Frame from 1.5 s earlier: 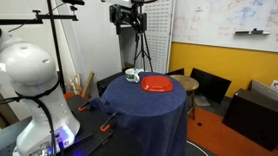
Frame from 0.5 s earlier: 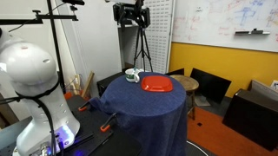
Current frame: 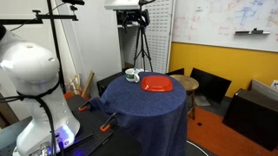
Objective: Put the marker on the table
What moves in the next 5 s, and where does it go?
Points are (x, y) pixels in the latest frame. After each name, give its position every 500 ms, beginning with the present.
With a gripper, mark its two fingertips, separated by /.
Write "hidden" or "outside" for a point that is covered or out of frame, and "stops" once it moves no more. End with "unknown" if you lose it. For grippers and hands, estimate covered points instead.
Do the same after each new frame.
gripper: (144, 33)/(128, 33) (143, 36)/(129, 37) (140, 39)/(127, 40) (138, 41)/(126, 42) (138, 43)/(126, 43) (138, 51)/(127, 51) (137, 56)/(127, 56) (137, 60)/(127, 59) (138, 62)/(129, 61) (136, 66)/(129, 65) (135, 69)/(129, 67)

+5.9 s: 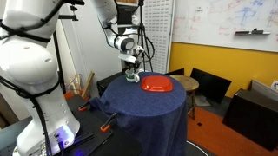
gripper: (135, 72)/(130, 70) (136, 71)/(131, 70) (135, 72)/(133, 71) (135, 71)/(133, 71) (135, 70)/(133, 69) (134, 66)/(133, 66) (136, 64)/(134, 63) (138, 64)/(136, 63) (139, 67)/(138, 65) (142, 69)/(141, 67) (141, 75)/(141, 73)

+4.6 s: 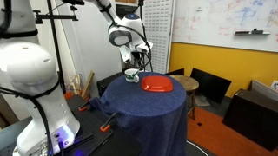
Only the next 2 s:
green and white marker: (136, 73) (135, 77) (135, 80) (138, 88) (138, 88)
gripper: (142, 70)/(141, 68) (141, 76)/(141, 74) (141, 79)/(140, 77) (143, 81)/(141, 74) (144, 80)/(141, 72)

